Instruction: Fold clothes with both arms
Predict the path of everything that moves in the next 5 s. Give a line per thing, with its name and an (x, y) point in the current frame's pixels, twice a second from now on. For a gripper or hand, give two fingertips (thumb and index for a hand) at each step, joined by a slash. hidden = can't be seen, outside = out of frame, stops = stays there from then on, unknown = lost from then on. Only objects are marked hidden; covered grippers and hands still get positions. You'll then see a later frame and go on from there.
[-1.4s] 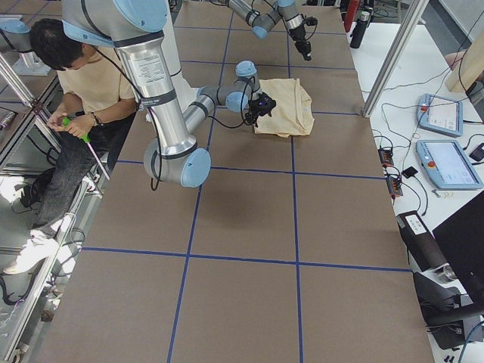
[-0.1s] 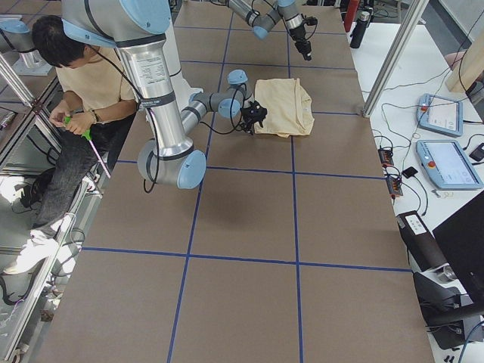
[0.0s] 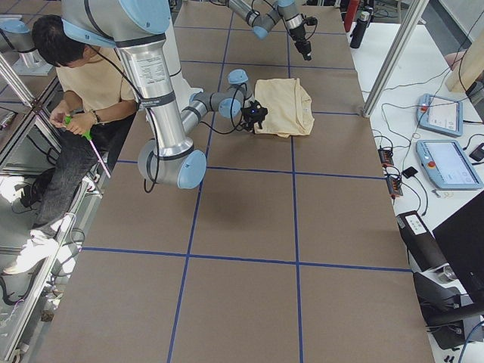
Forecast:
pale yellow garment: (283, 107) (273, 110) (263, 113) (254, 115) (250, 116) (245, 117) stops
green-handled stick: (89, 144) (91, 145) (94, 146) (96, 145) (96, 143) (97, 141) (97, 140) (97, 140) (96, 139) (95, 137) (94, 136)
hand on the left: (68, 116)/(64, 126) (72, 118)/(70, 128) (76, 120)/(75, 130) (80, 121)/(80, 132) (83, 119)/(85, 130) (87, 118)/(89, 128) (87, 117)/(89, 127) (85, 116)/(87, 126) (80, 110)/(81, 118) (66, 90)/(64, 96) (52, 71)/(46, 74)
hand on the right: (70, 119)/(66, 127) (73, 119)/(70, 127) (76, 118)/(73, 126) (79, 118)/(77, 126) (81, 116)/(80, 124) (84, 115)/(83, 123) (84, 114)/(83, 122) (83, 114)/(81, 122) (81, 113)/(79, 121) (78, 113)/(76, 121) (75, 113)/(72, 120)
robot's left gripper: (307, 61)/(310, 61) (307, 60)/(310, 61) (301, 59)/(303, 60) (290, 59)/(295, 59) (274, 62)/(279, 61) (259, 68)/(264, 70) (247, 80)/(250, 83) (246, 84)/(249, 87) stops
robot's right gripper: (261, 128)/(254, 134) (259, 129)/(259, 129) (238, 123)/(238, 123) (209, 117)/(209, 118) (200, 117)/(196, 119) (222, 107)/(209, 113) (246, 104)/(232, 114) (249, 105)/(234, 115) stops

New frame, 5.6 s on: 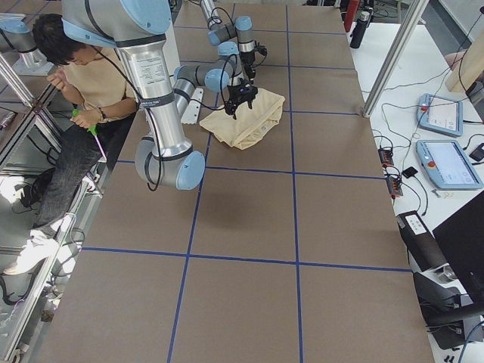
pale yellow garment: (244, 117) (258, 112) (271, 107) stops
green-handled stick: (94, 135) (95, 137) (97, 138) (97, 138) (99, 136) (100, 135) (101, 133) (101, 132) (103, 130) (104, 130) (97, 132)
hand on the left: (54, 73)/(48, 77) (73, 95)/(69, 104) (89, 116)/(88, 128) (88, 114)/(89, 126) (92, 114)/(92, 124) (94, 113)/(94, 122) (94, 112)/(95, 120) (94, 110)/(96, 118) (97, 108)/(98, 118) (98, 108)/(97, 118) (83, 112)/(84, 120)
hand on the right: (75, 113)/(72, 119) (80, 112)/(77, 120) (85, 112)/(82, 120) (85, 111)/(82, 120) (87, 110)/(86, 118) (89, 109)/(87, 117) (89, 108)/(88, 116) (90, 107)/(88, 115) (93, 106)/(91, 115) (93, 106)/(92, 115) (83, 108)/(81, 116)
robot's left gripper: (252, 85)/(252, 85) (273, 83)/(273, 83) (303, 83)/(303, 83) (309, 83)/(311, 84) (305, 72)/(308, 74) (295, 62)/(297, 62) (287, 54)/(290, 55) stops
robot's right gripper: (250, 109)/(236, 119) (252, 108)/(238, 118) (258, 106)/(243, 116) (269, 102)/(255, 113) (293, 103)/(280, 114) (308, 100)/(298, 112) (306, 102)/(304, 113) (307, 104)/(307, 111) (308, 108)/(309, 113) (309, 110)/(310, 114) (311, 112)/(311, 113)

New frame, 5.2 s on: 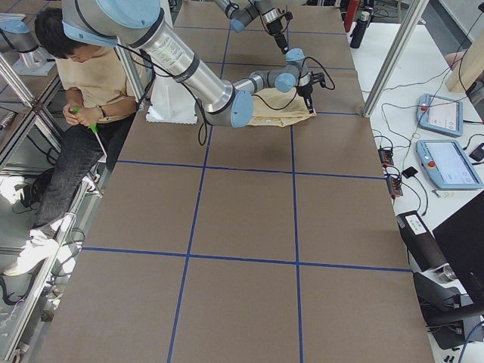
hand on the left: (76, 114)/(79, 121) (80, 116)/(81, 124) (80, 117)/(82, 125) (79, 118)/(82, 125) (79, 114)/(80, 121) (80, 108)/(78, 115) (80, 102)/(76, 109) (80, 102)/(76, 109) (81, 103)/(78, 110) (84, 103)/(81, 112) (86, 104)/(82, 113)
robot's right gripper: (312, 113)/(312, 113) (315, 115)/(315, 115) (315, 119)/(315, 119) (313, 112)/(314, 118) (288, 107)/(285, 116) (256, 105)/(248, 113) (240, 111)/(231, 117) (237, 114)/(229, 119) (238, 113)/(230, 119) (240, 113)/(232, 119) (238, 116)/(235, 118)

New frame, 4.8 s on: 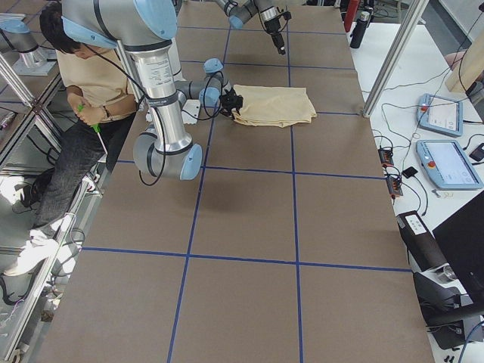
robot's left gripper: (281, 54)/(284, 55) (281, 54)/(284, 55) (281, 53)/(284, 53) (274, 56)/(279, 55) (253, 68)/(260, 67) (238, 80)/(245, 81) (231, 86)/(237, 87) (229, 87)/(235, 89) (229, 89)/(232, 90) (231, 88)/(231, 88) (228, 79)/(228, 79)
robot's right gripper: (240, 114)/(233, 119) (237, 115)/(237, 116) (235, 114)/(234, 115) (233, 115)/(233, 115) (231, 115)/(231, 116) (231, 115)/(230, 116) (231, 115)/(230, 115) (231, 114)/(230, 114) (231, 113)/(230, 114) (231, 112)/(230, 113) (230, 103)/(229, 103)

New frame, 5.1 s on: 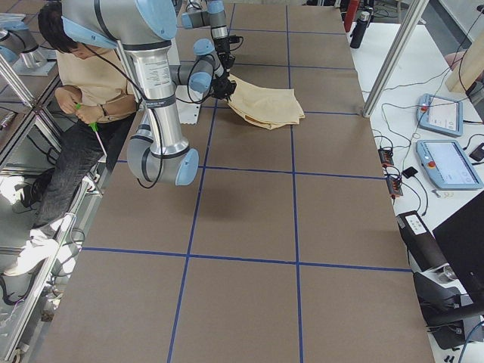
pale yellow garment: (265, 104) (264, 105) (267, 107) (271, 108) (274, 107) (278, 107) stops
hand on the left: (79, 101)/(77, 110) (79, 101)/(77, 110) (79, 101)/(77, 110) (79, 101)/(77, 110) (79, 102)/(76, 110) (78, 102)/(76, 110) (77, 101)/(75, 110) (76, 100)/(74, 108) (71, 92)/(66, 99) (67, 86)/(59, 92) outside
robot's left gripper: (228, 77)/(228, 77) (230, 70)/(230, 70) (254, 69)/(255, 69) (273, 75)/(273, 75) (282, 81)/(283, 81) (290, 83)/(291, 83) (302, 84)/(304, 83) (312, 78)/(318, 76) (308, 66)/(314, 66) (296, 38)/(297, 42) outside/(287, 5)
robot's right gripper: (230, 101)/(229, 102) (233, 97)/(232, 97) (259, 98)/(258, 99) (275, 103)/(274, 104) (283, 110)/(282, 111) (289, 111)/(289, 112) (307, 110)/(299, 113) (323, 106)/(307, 113) (329, 116)/(316, 127) (334, 157)/(329, 174) (321, 210)/(325, 234)

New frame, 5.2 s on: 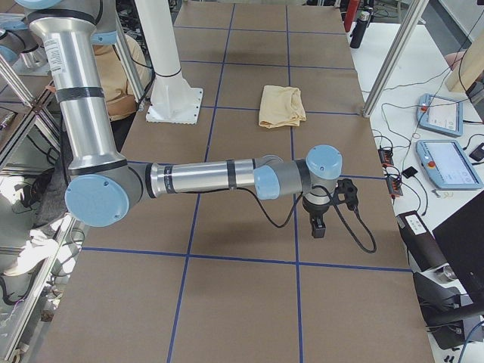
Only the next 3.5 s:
robot's right gripper: (309, 209)/(314, 234) (298, 210)/(304, 235) (295, 212)/(301, 237) (293, 214)/(298, 238) (286, 213)/(291, 238) (283, 212)/(287, 237) (283, 213)/(285, 238) (281, 216)/(283, 241)

